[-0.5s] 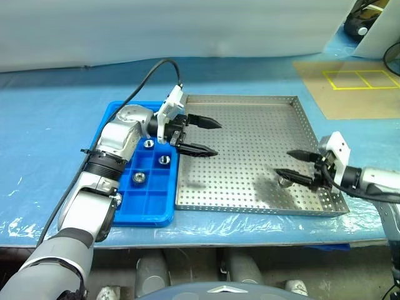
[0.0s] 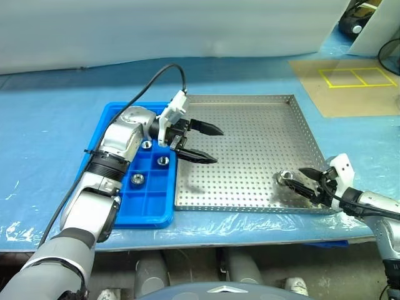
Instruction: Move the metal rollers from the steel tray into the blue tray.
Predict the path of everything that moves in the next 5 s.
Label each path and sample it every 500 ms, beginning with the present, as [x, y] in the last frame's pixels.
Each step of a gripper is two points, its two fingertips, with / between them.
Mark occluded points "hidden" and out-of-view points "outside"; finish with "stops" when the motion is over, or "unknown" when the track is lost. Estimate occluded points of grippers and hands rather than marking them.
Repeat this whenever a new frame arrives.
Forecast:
metal roller: [285, 178] [279, 171] [273, 165] [252, 153] [200, 163] [172, 176] [163, 184] [166, 193] [167, 196] [162, 197] [156, 199]
left gripper: [224, 134]/[217, 161] [216, 129]/[211, 156] [208, 124]/[205, 150] [189, 121]/[189, 147] [165, 137]/[168, 164] [149, 151]/[154, 179] [133, 163]/[140, 195] [129, 168]/[137, 202] [143, 154]/[149, 186] [170, 133]/[173, 160] [189, 138]/[190, 163]
right gripper: [298, 169]/[283, 179] [287, 164]/[274, 173] [276, 158]/[265, 167] [250, 147]/[243, 157] [197, 157]/[195, 171] [167, 169]/[169, 187] [158, 177]/[159, 195] [152, 181]/[156, 203] [165, 161]/[168, 185] [218, 124]/[211, 143] [259, 122]/[246, 138]

